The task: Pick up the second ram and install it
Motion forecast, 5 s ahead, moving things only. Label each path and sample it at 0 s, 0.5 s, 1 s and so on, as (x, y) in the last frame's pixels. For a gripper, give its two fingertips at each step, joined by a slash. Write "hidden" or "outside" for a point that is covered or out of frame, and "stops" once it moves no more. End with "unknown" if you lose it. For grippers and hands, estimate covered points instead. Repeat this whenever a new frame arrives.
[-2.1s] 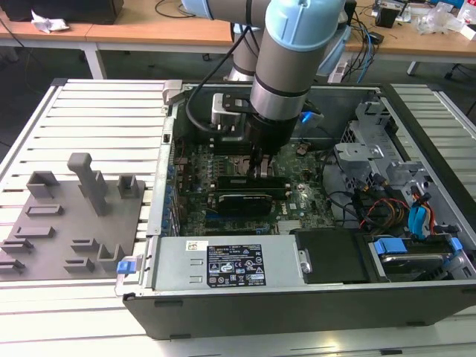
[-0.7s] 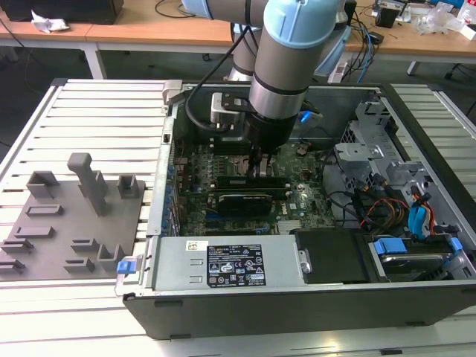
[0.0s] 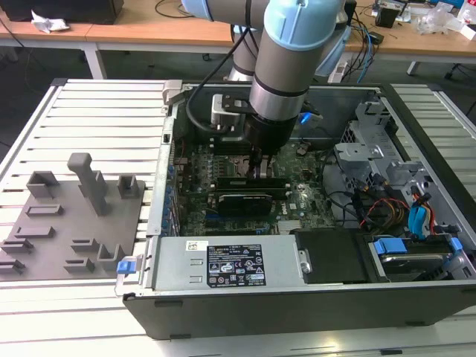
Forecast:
gripper: (248, 191)/(248, 192) (248, 191)/(248, 192) (248, 191)/(248, 193) (248, 192)/(248, 193) (248, 193)/(248, 194) (248, 192)/(248, 194) (248, 176)/(248, 180) (248, 171)/(248, 171) (248, 171)/(248, 171) (256, 172)/(256, 172) (271, 177)/(271, 177)

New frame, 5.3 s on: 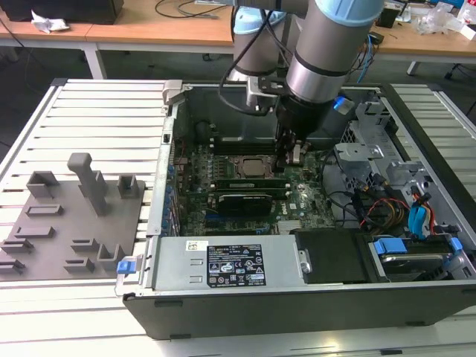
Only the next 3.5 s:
gripper: (274, 180)/(274, 180) (277, 187)/(277, 187) (277, 187)/(277, 188) (273, 184)/(273, 185) (250, 187)/(250, 187) (227, 189)/(227, 190) stops

